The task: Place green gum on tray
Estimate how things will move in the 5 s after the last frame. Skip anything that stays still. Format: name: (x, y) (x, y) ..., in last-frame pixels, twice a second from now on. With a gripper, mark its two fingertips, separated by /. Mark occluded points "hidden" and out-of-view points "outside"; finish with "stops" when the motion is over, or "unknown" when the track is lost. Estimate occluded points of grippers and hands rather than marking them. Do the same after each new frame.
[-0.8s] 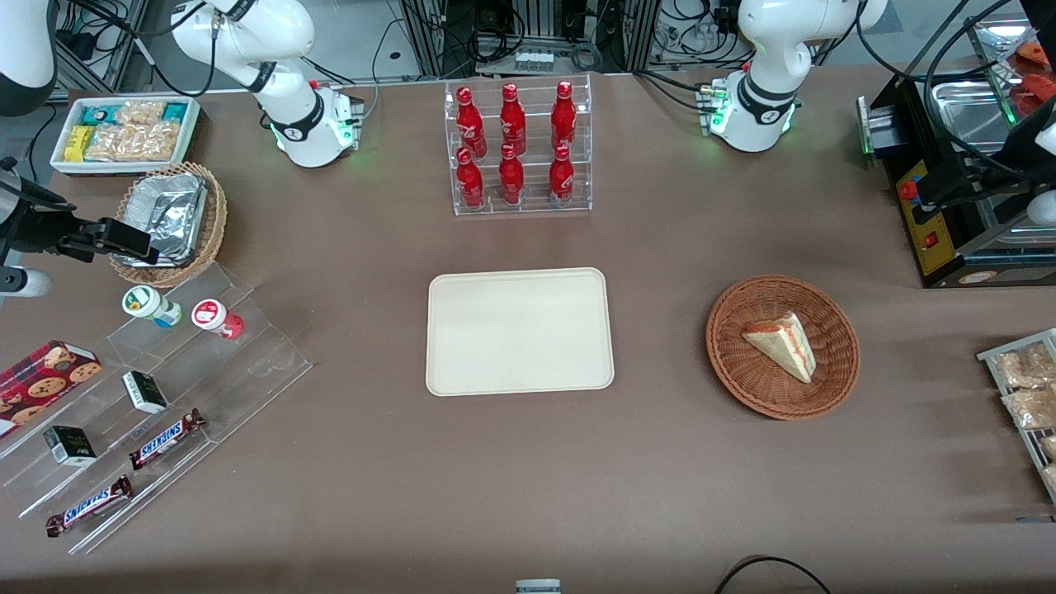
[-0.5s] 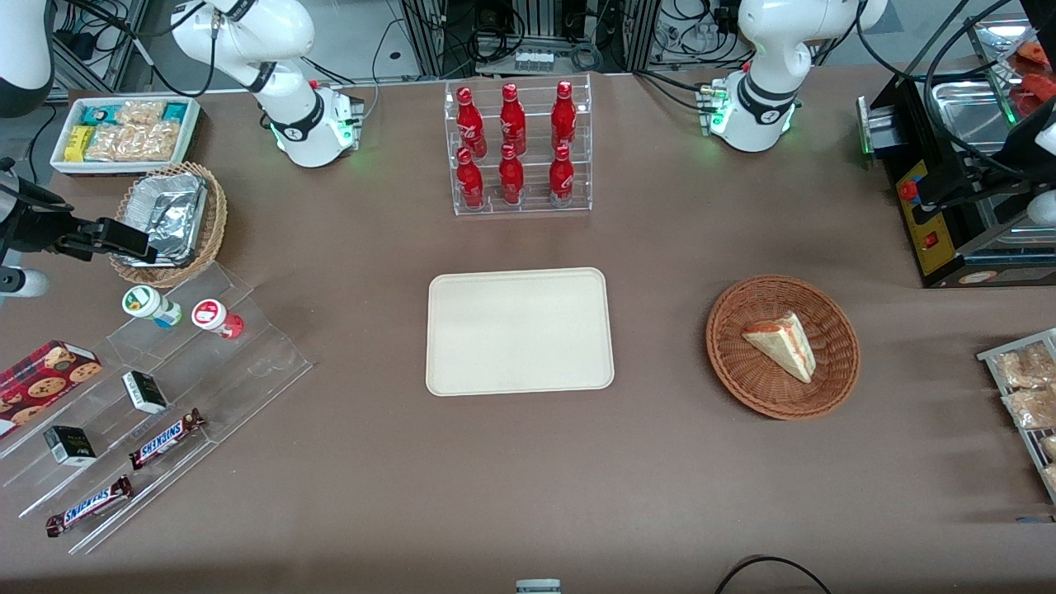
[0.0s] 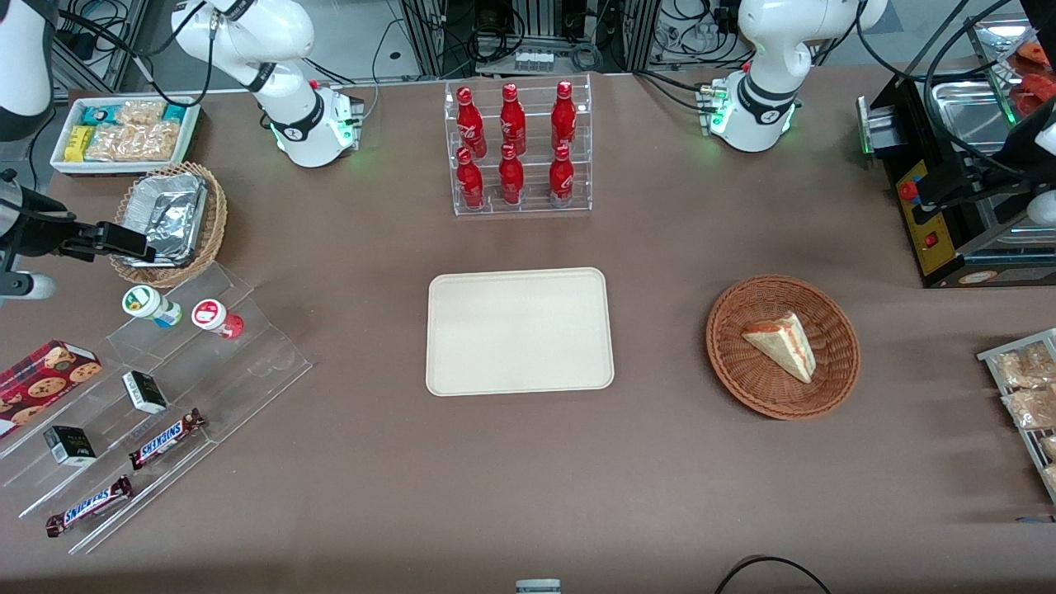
green gum canister: (152, 305) (152, 305) (152, 305) (152, 305) (152, 305) (152, 305) (152, 305) (152, 305) (163, 289) (278, 278) (398, 282)
gripper: (98, 257)/(153, 257) (105, 275)/(159, 260) (99, 302)/(151, 277) (108, 312)/(158, 287) (118, 311)/(166, 286) (121, 312)/(168, 288) (123, 313)/(164, 293) (134, 313)/(163, 298) (137, 294)/(168, 278) (251, 277)/(284, 266) (374, 282)/(406, 278)

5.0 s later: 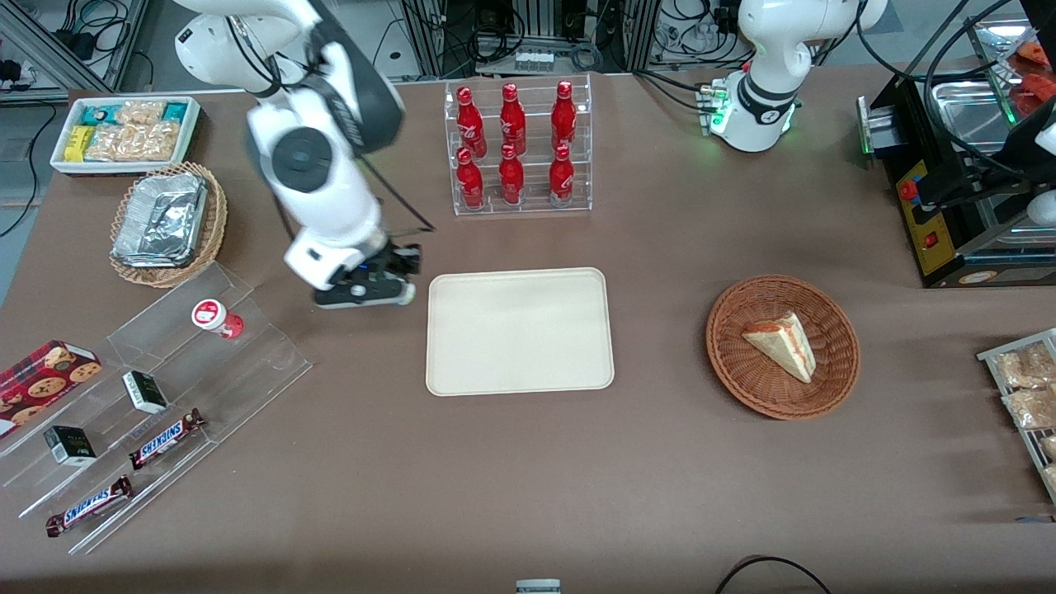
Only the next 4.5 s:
green gum canister: (398, 282) hidden hidden hidden (518, 317) stops
gripper: (374, 282)/(406, 278) (448, 297)/(477, 299) (490, 311)/(517, 314) (504, 311)/(531, 314) (500, 310)/(539, 314) (466, 313)/(513, 314) (361, 276)/(413, 272) (252, 255)/(305, 252) (179, 253)/(233, 252) (123, 237)/(182, 235)

